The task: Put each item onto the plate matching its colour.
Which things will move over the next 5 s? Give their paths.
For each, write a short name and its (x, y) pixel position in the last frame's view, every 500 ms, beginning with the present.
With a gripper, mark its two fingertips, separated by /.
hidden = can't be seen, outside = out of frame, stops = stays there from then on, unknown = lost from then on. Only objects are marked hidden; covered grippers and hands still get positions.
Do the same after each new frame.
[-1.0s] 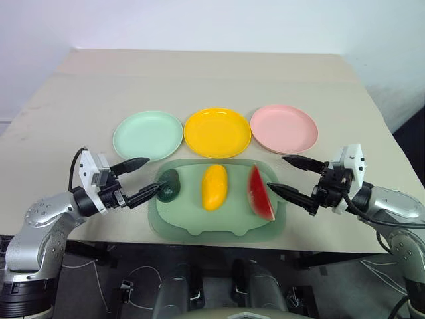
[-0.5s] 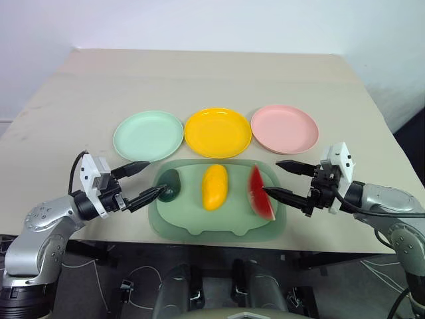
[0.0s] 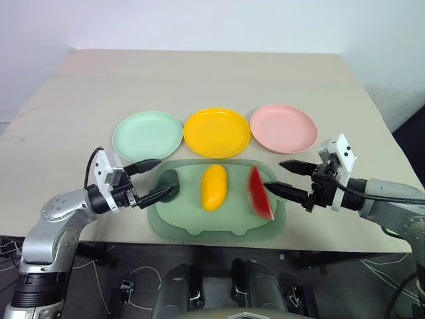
red watermelon slice: (260, 193) (260, 193) (263, 194) (262, 196) (263, 197) (276, 160) (280, 131) (281, 126) (283, 126) stops
left gripper: (162, 160)/(177, 185) (173, 158)/(187, 182) (170, 158)/(185, 182) (168, 159)/(183, 183) (168, 158)/(182, 182) (166, 158)/(181, 183) (161, 159)/(176, 184) (160, 159)/(176, 183) (159, 158)/(175, 182) (153, 158)/(169, 182) (153, 152)/(170, 176)
right gripper: (279, 163)/(263, 184) (275, 173)/(258, 189) (263, 183)/(245, 198) (258, 185)/(243, 200) (259, 188)/(247, 201) (275, 151)/(261, 163) (280, 126)/(268, 135) (280, 114)/(267, 124) (264, 127)/(247, 139) (232, 166)/(216, 177) (216, 175)/(201, 183)

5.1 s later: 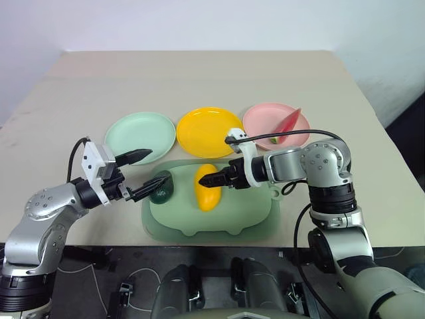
red watermelon slice: (286, 127) (287, 127) (287, 127) (287, 127) (287, 127) (287, 127) (290, 128) stops
yellow mango: (208, 187) (205, 190) (215, 127) (208, 127) (209, 128) (209, 128) (214, 128) stops
dark green avocado: (161, 187) (161, 187) (161, 187) (161, 187) (161, 187) (161, 187) (164, 186) (158, 173) (144, 152) (132, 133) (140, 140)
left gripper: (153, 150)/(171, 175) (155, 146)/(173, 171) (148, 154)/(167, 177) (144, 159)/(163, 182) (143, 158)/(163, 181) (140, 162)/(161, 183) (147, 168)/(170, 186) (146, 161)/(170, 175) (136, 144)/(163, 153) (123, 125)/(152, 130) (130, 124)/(158, 132)
right gripper: (213, 175)/(199, 182) (209, 183)/(193, 195) (218, 124)/(203, 131) (211, 121)/(195, 130) (216, 108)/(199, 123) (226, 140)/(214, 165) (224, 154)/(213, 182) (225, 154)/(214, 183) (229, 154)/(216, 181) (229, 153)/(215, 179) (231, 149)/(217, 175)

